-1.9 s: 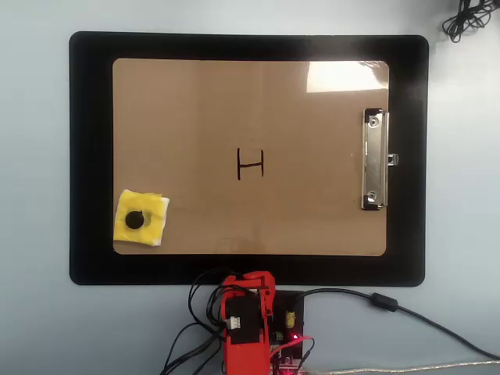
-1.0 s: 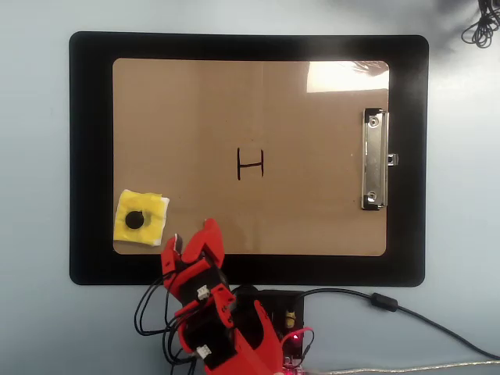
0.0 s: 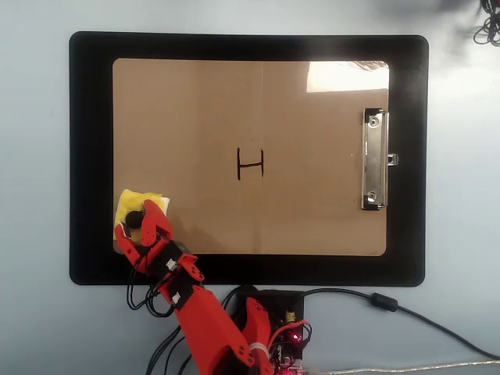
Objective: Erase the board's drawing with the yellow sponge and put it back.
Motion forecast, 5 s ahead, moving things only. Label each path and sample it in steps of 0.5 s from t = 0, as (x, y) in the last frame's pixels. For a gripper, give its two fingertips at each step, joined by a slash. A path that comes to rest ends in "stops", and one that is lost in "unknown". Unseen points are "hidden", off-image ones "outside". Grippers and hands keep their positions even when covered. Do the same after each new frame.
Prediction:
yellow sponge with black knob: (141, 218) (139, 220) (197, 208) (257, 182) (257, 184) (257, 185) (259, 138) (255, 193) (276, 174) (279, 142) (253, 148)
red robot gripper: (120, 224)/(147, 200) (123, 223)/(140, 204) (181, 205)/(206, 195) (245, 170)/(270, 172) (245, 174)/(270, 175) (245, 177)/(269, 178) (246, 130)/(270, 130) (244, 185)/(267, 186) (265, 166)/(288, 170) (268, 134)/(291, 138) (241, 140)/(265, 140)

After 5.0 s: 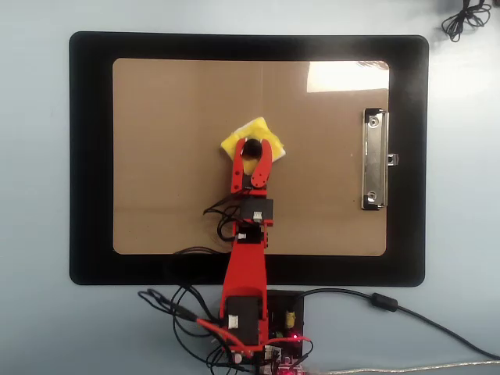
yellow sponge with black knob: (253, 148) (242, 173) (229, 140) (243, 135) (254, 151) (265, 171) (271, 135) (275, 131) (278, 135) (267, 141) (232, 159)
red robot gripper: (241, 140)/(265, 140) (230, 165)/(254, 165) (218, 133)/(241, 132) (232, 128)/(256, 128) (244, 143)/(268, 144) (255, 162)/(279, 166) (262, 127)/(285, 130) (266, 122)/(289, 126) (268, 126)/(292, 130) (257, 132)/(281, 136) (222, 152)/(245, 151)

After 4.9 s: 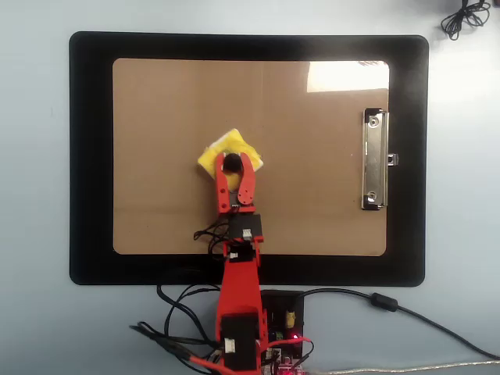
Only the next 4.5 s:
yellow sponge with black knob: (230, 161) (241, 152) (238, 157) (237, 165) (166, 217) (141, 220) (132, 215) stops
red robot gripper: (220, 154)/(244, 153) (228, 144)/(252, 144) (225, 149)/(250, 148) (225, 155)/(249, 155) (152, 212)/(178, 202) (123, 217)/(150, 203) (114, 230)/(148, 211) (187, 240)/(223, 230) (239, 258)/(262, 256) (245, 279)/(254, 277)

